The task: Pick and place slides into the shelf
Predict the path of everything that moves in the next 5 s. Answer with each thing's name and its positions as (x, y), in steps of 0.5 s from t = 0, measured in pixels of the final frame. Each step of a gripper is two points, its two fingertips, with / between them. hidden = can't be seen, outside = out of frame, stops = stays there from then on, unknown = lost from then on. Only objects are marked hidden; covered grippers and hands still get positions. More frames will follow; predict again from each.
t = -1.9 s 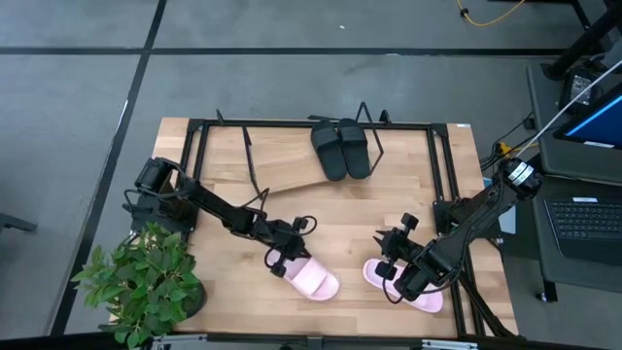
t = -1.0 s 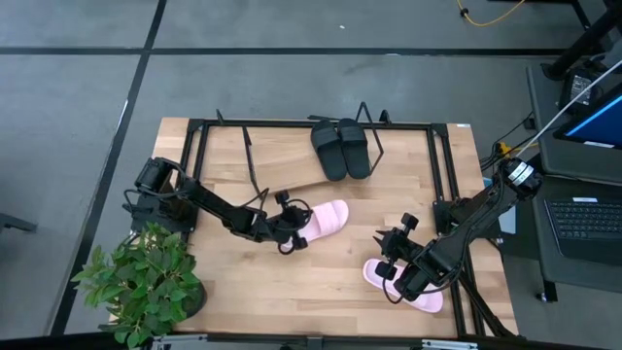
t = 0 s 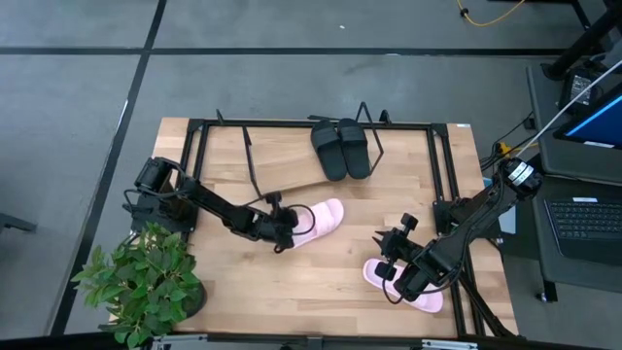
pink slide sandal: (313, 225) (316, 231) (319, 238) (320, 240) (320, 240) (320, 240) (320, 240) (320, 240) (323, 239) (326, 239) (325, 231)
robot's left gripper: (295, 214)/(295, 214) (299, 233)/(299, 233) (309, 238)/(309, 238) (313, 236)/(313, 236) (304, 234)/(304, 234) (288, 240)/(288, 240) (282, 242)/(282, 242) stops
robot's right gripper: (373, 238)/(376, 233) (373, 238)/(376, 233) (373, 239)/(375, 234) (351, 243)/(353, 238) (338, 242)/(339, 237) (326, 245)/(327, 240) (319, 244)/(321, 234) (322, 239)/(325, 229) (329, 236)/(332, 227) (334, 229)/(334, 228) (326, 219)/(326, 219)

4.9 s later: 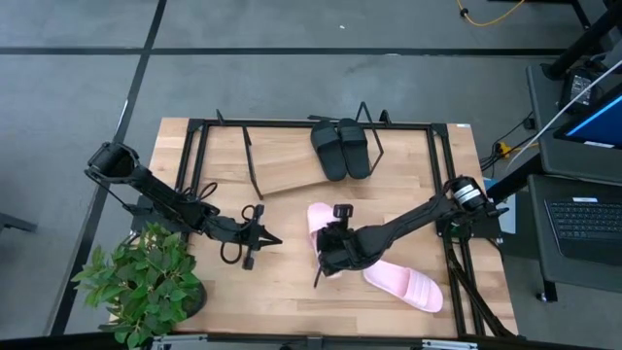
pink slide sandal: (326, 240) (322, 207) (306, 188) (298, 169) (302, 164) (302, 162) stops
robot's right gripper: (328, 226)/(328, 225) (323, 195)/(323, 194) (308, 173)/(308, 173) (301, 152)/(301, 151) (305, 149)/(305, 148) (305, 146)/(305, 145) (304, 144)/(304, 143) (305, 141)/(306, 140) (305, 143)/(305, 143) stops

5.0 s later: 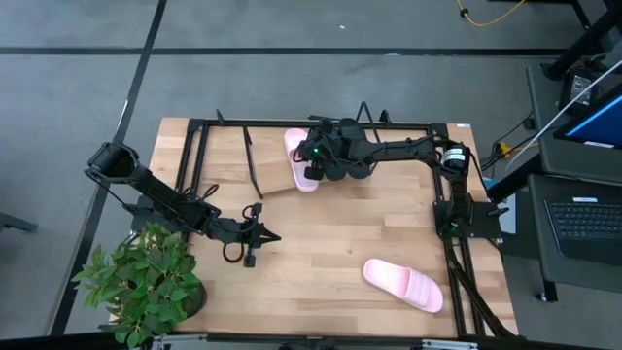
robot's right gripper: (307, 146)/(307, 145) (307, 147)/(308, 145) (307, 147)/(307, 145) (307, 149)/(307, 146) (307, 151)/(309, 141) (300, 149)/(301, 138) (292, 151)/(295, 139) (290, 150)/(292, 139) (293, 192)/(295, 180) (317, 203)/(321, 192) (351, 212)/(355, 200)

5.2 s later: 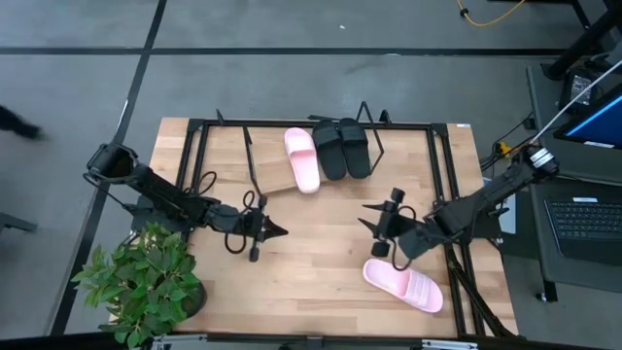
robot's left gripper: (288, 233)/(288, 233) (290, 228)/(290, 228) (290, 227)/(290, 227) (290, 222)/(290, 222) (291, 217)/(291, 217) (292, 210)/(292, 210) stops
robot's right gripper: (358, 218)/(362, 206) (368, 226)/(372, 214) (367, 231)/(369, 218) (376, 235)/(376, 224) (397, 242)/(396, 236) (411, 259)/(411, 256) (416, 268)/(416, 267) (430, 285)/(430, 284) (433, 291)/(433, 291) (431, 294)/(432, 292) (435, 297)/(436, 295)

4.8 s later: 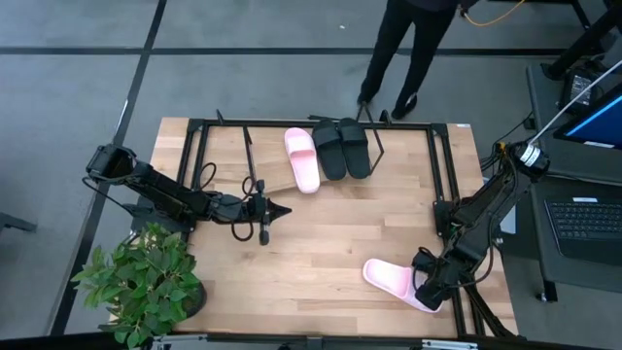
pink slide sandal: (403, 285) (403, 285) (403, 285) (384, 279) (367, 281) (364, 283) stops
robot's right gripper: (433, 295)/(434, 294) (434, 293)/(434, 293) (434, 295)/(434, 295) (411, 280)/(411, 280) (387, 263)/(387, 263) (382, 258)/(382, 258) (366, 259)/(366, 258) (365, 254)/(365, 254) (383, 257)/(383, 255) stops

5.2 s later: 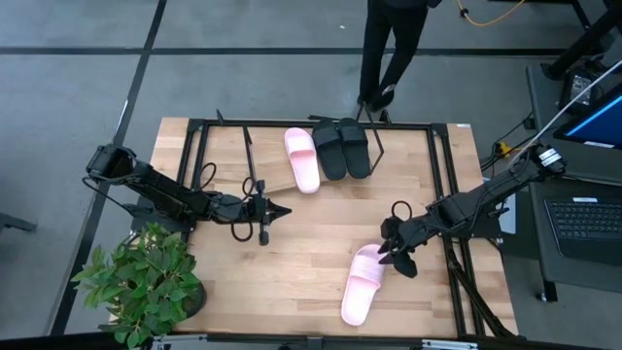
pink slide sandal: (363, 285) (363, 285) (363, 285) (363, 285) (363, 285) (364, 285) (366, 284) (363, 277) (360, 269) (340, 239) (327, 209)
robot's left gripper: (292, 211)/(292, 211) (292, 211)/(292, 211) (292, 215)/(292, 215) (288, 228)/(288, 228) (284, 238)/(284, 238) (284, 238)/(284, 238) (284, 238)/(284, 238) (284, 238)/(284, 238) (284, 238)/(284, 238) (284, 242)/(284, 242) (282, 248)/(282, 248)
robot's right gripper: (380, 264)/(379, 255) (377, 261)/(377, 252) (377, 266)/(377, 254) (371, 280)/(374, 268) (369, 281)/(373, 271) (373, 286)/(377, 275) (376, 278)/(381, 268) (375, 270)/(376, 267) (369, 251)/(370, 250) (349, 222)/(350, 222) (331, 183)/(331, 183)

